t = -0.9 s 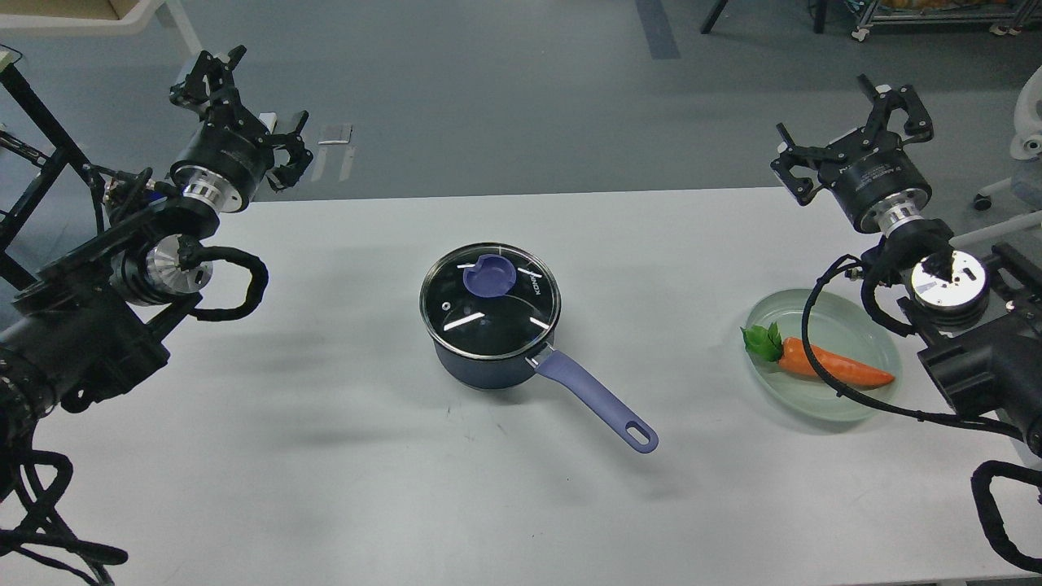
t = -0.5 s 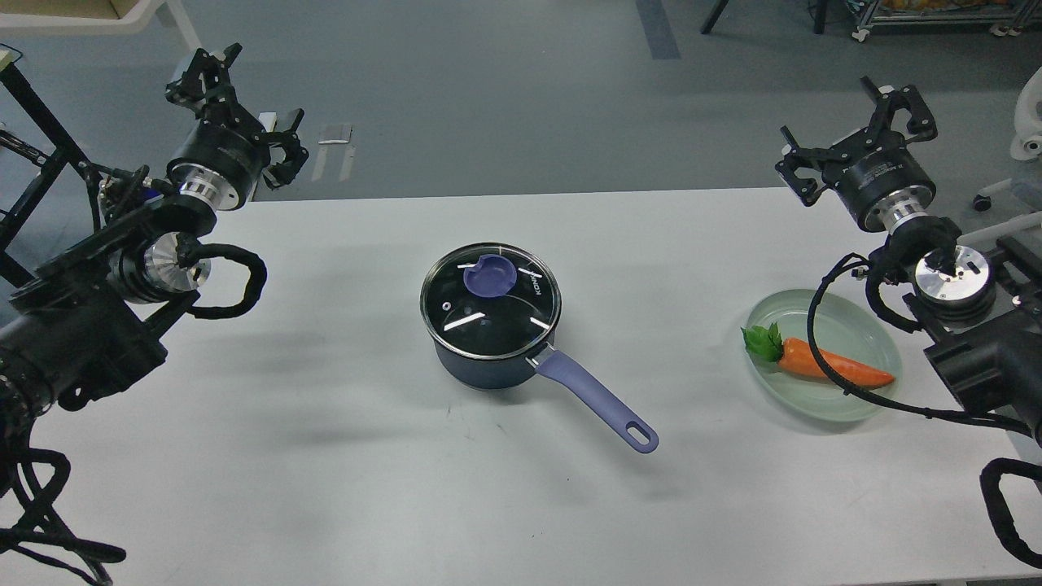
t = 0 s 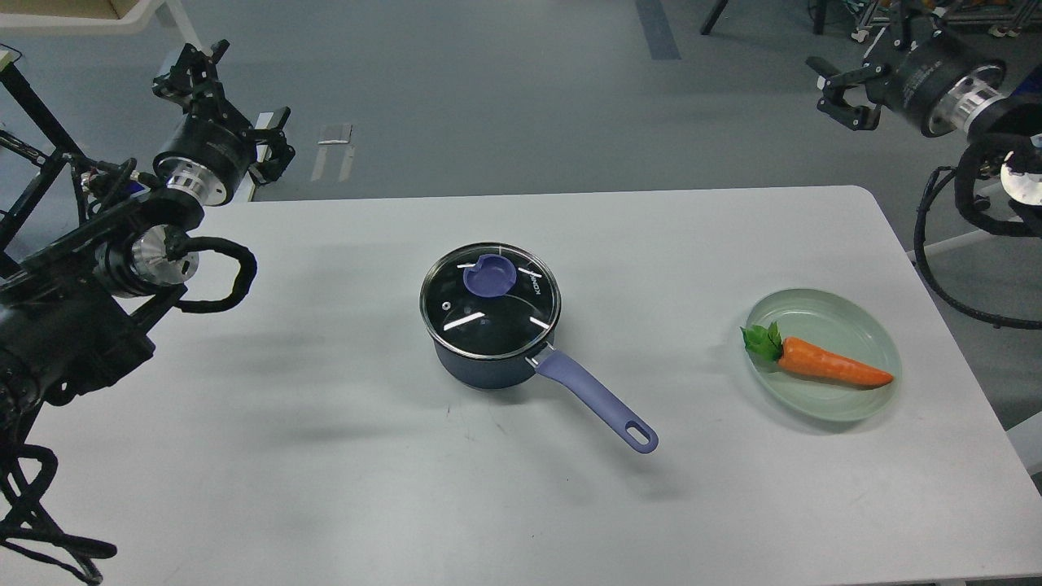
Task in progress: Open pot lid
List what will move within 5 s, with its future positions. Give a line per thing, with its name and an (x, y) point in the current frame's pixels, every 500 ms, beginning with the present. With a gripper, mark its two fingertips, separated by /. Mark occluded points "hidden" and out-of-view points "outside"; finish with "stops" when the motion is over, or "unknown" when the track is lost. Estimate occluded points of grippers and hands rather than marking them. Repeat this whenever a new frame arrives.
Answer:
glass lid with blue knob: (490, 300) (490, 300) (490, 300) (490, 300) (490, 300) (494, 298) (497, 296) (498, 298) (497, 298) (501, 302) (479, 270)
robot's left gripper: (228, 47)/(284, 108) (238, 32)/(290, 98) (214, 29)/(268, 96) (207, 26)/(262, 94) (205, 25)/(260, 92) (247, 14)/(293, 86) (437, 11)/(411, 58) (541, 249)/(500, 201) (536, 294)/(501, 243) (529, 299)/(513, 273) (514, 270)/(499, 248)
robot's right gripper: outside/(813, 51) (644, 78)/(695, 118) (589, 327)/(640, 307) (574, 399)/(610, 374) (587, 411)/(602, 400) (597, 407)/(606, 401) stops

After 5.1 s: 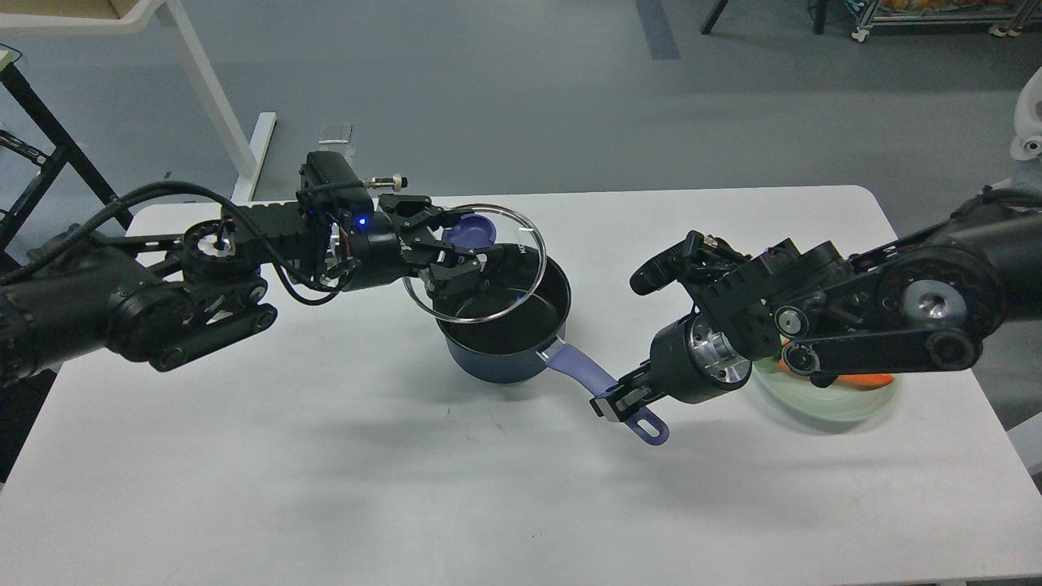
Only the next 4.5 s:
glass lid with blue knob: (474, 264) (323, 254) (260, 316) (223, 349) (218, 356) stops
robot's left gripper: (504, 256)/(488, 235) (365, 232)/(347, 214) (244, 311)/(222, 296) (240, 336)/(214, 320) (243, 347)/(196, 321) (219, 282)/(162, 274) (194, 184)/(143, 199) (180, 88)/(169, 141) (242, 62)/(274, 124) (260, 91)/(309, 146)
robot's right gripper: (601, 401)/(610, 396) (601, 400)/(610, 394) (603, 402)/(612, 396) (602, 401)/(611, 395) (602, 403)/(613, 396) (590, 412)/(631, 386) (568, 248)/(626, 238) (655, 4)/(670, 75) outside/(732, 70) (816, 69)/(741, 107)

